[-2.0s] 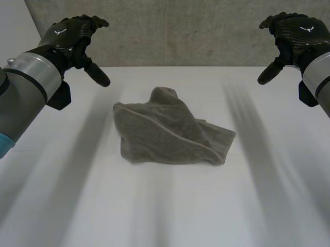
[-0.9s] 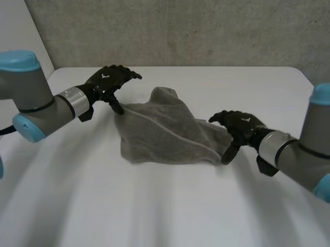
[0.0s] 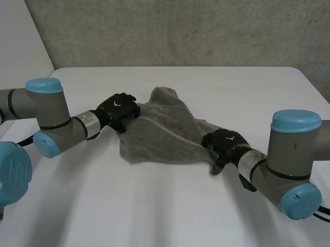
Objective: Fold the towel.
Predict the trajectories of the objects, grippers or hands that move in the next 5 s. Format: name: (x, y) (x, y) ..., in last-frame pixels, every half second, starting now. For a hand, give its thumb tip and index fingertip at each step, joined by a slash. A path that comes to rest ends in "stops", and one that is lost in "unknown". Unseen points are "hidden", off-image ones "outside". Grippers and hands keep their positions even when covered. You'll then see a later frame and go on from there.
gray towel: (166, 132) (166, 132) (166, 132) (166, 133) (166, 135) (168, 137) (170, 139) (170, 140) (170, 140) (168, 140) (166, 139)
left hand: (123, 131)/(137, 115) (118, 131)/(131, 117) (122, 133)/(139, 109) (118, 131)/(132, 115) (121, 133)/(135, 120) (128, 137)/(143, 123) (135, 141)/(151, 125) (138, 143)/(154, 126) (138, 143)/(154, 125) (120, 149)/(136, 135) (110, 143)/(123, 130)
right hand: (213, 172)/(204, 145) (217, 157)/(208, 146) (218, 156)/(208, 144) (218, 157)/(209, 146) (220, 160)/(209, 149) (222, 165)/(210, 154) (224, 170)/(211, 158) (225, 172)/(211, 160) (224, 172)/(211, 160) (223, 175)/(210, 164) (221, 167)/(208, 155)

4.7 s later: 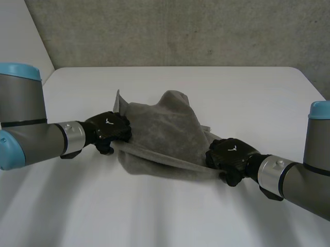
left hand: (111, 152)/(127, 140) (109, 137)/(120, 123) (106, 127)/(114, 112) (102, 141)/(110, 126) (98, 155)/(105, 141) (95, 166)/(101, 153) (95, 168)/(101, 154) (96, 169)/(103, 156) (97, 170)/(105, 156) (97, 169)/(105, 156) (101, 186)/(118, 140)
right hand: (223, 177)/(210, 165) (220, 160)/(208, 148) (219, 148)/(207, 135) (224, 154)/(213, 140) (229, 159)/(218, 144) (234, 168)/(223, 150) (243, 185)/(232, 159) (267, 187)/(253, 161) (266, 185)/(253, 165) (263, 169)/(256, 161) (282, 151)/(276, 142)

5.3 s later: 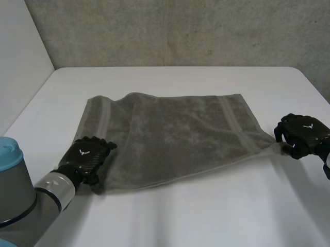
gray towel: (168, 138) (168, 138) (168, 138) (168, 139) (169, 139) (171, 140) (175, 145) (177, 136) (175, 128) (175, 127) (174, 125)
left hand: (99, 192)/(115, 147) (101, 193)/(111, 163) (101, 192)/(109, 165) (92, 191)/(100, 166) (82, 191)/(91, 167) (85, 178)/(92, 162) (86, 173)/(95, 161) (89, 141)/(99, 130) (96, 117)/(105, 104) (92, 110)/(100, 86) (88, 102)/(94, 67)
right hand: (284, 149)/(278, 140) (285, 148)/(279, 139) (285, 148)/(280, 139) (286, 147)/(281, 139) (287, 147)/(282, 139) (289, 152)/(284, 143) (301, 155)/(294, 147) (281, 121)/(275, 114) (261, 95)/(257, 84) (263, 97)/(259, 74) (265, 98)/(260, 65)

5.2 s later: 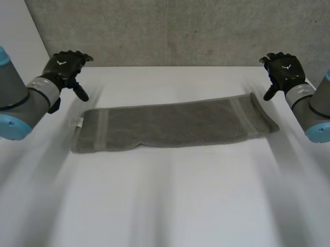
gray towel: (174, 125) (174, 125) (188, 127) (197, 130) (186, 133) (180, 134) (180, 134) (178, 133) (171, 133) (162, 133) (156, 133)
left hand: (86, 99)/(92, 60) (87, 139)/(97, 101) (88, 160)/(101, 123) (87, 158)/(99, 120) (94, 154)/(108, 114) (142, 149)/(154, 108) (164, 150)/(171, 114) (140, 142)/(142, 108) (121, 135)/(121, 101) (105, 130)/(104, 94) (101, 125)/(100, 89)
right hand: (266, 99)/(260, 61) (268, 125)/(258, 101) (289, 130)/(281, 117) (247, 104)/(236, 90) (187, 114)/(172, 93) (211, 152)/(192, 119) (233, 160)/(221, 142) (232, 157)/(225, 146) (199, 156)/(189, 143) (157, 154)/(144, 140) (143, 151)/(128, 130)

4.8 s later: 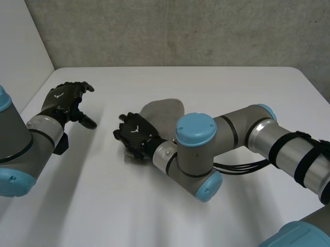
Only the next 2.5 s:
left hand: (95, 127)/(93, 91) (109, 122)/(110, 86) (127, 123)/(129, 87) (148, 142)/(154, 109) (134, 139)/(139, 106) (116, 98)/(119, 55)
right hand: (132, 153)/(117, 137) (160, 149)/(144, 118) (181, 147)/(167, 104) (176, 151)/(168, 114) (179, 148)/(170, 109) (221, 116)/(210, 69)

